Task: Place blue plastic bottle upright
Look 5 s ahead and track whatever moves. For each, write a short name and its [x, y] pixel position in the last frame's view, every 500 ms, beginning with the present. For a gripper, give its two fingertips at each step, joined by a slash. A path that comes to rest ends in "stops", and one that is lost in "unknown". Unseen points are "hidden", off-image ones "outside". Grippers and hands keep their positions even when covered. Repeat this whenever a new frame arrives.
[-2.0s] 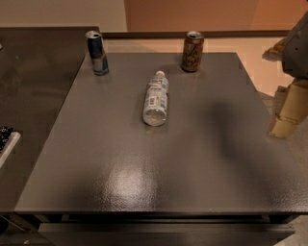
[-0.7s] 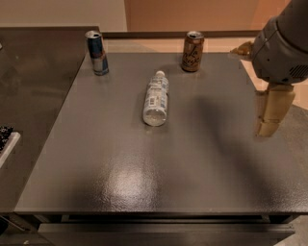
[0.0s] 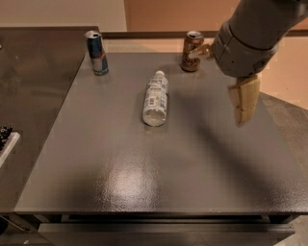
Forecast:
robot gripper: [190, 56]/[239, 126] [166, 58]/[228, 114] [150, 62]/[219, 106] [142, 68]/[213, 103] [142, 68]/[212, 103] [136, 75]/[205, 101] [132, 77]/[201, 97] [126, 77]/[194, 93] [130, 82]/[190, 92] [138, 88]/[185, 93] [150, 94]/[176, 96]

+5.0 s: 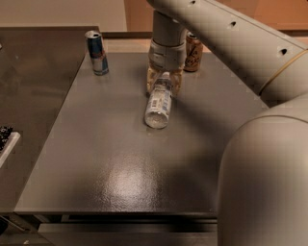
clear plastic water bottle: [160, 101] [159, 98] [157, 91] [151, 80] [143, 68] [137, 60] [137, 55] [141, 56] [142, 58] stops
robot gripper: [150, 94]/[176, 96] [146, 88]/[173, 89] [140, 80]/[169, 79] [134, 70]/[160, 69] [126, 61]/[145, 59] [122, 52]/[134, 50] [123, 46]/[131, 42] [130, 49]/[136, 41] [132, 53]/[137, 42] [131, 57]/[137, 43] [131, 59]/[136, 43]

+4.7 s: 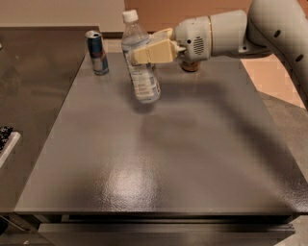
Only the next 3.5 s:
clear plastic water bottle: [141, 59] [142, 60] [145, 63] [150, 68] [154, 72] [158, 76] [161, 80] [164, 86]
robot gripper: [129, 58]/[135, 44] [132, 60]/[137, 43] [137, 64]/[141, 46] [143, 69]/[147, 50] [148, 73]/[152, 55] [153, 78]/[157, 59] [157, 83]/[160, 63] [164, 94]/[163, 61]

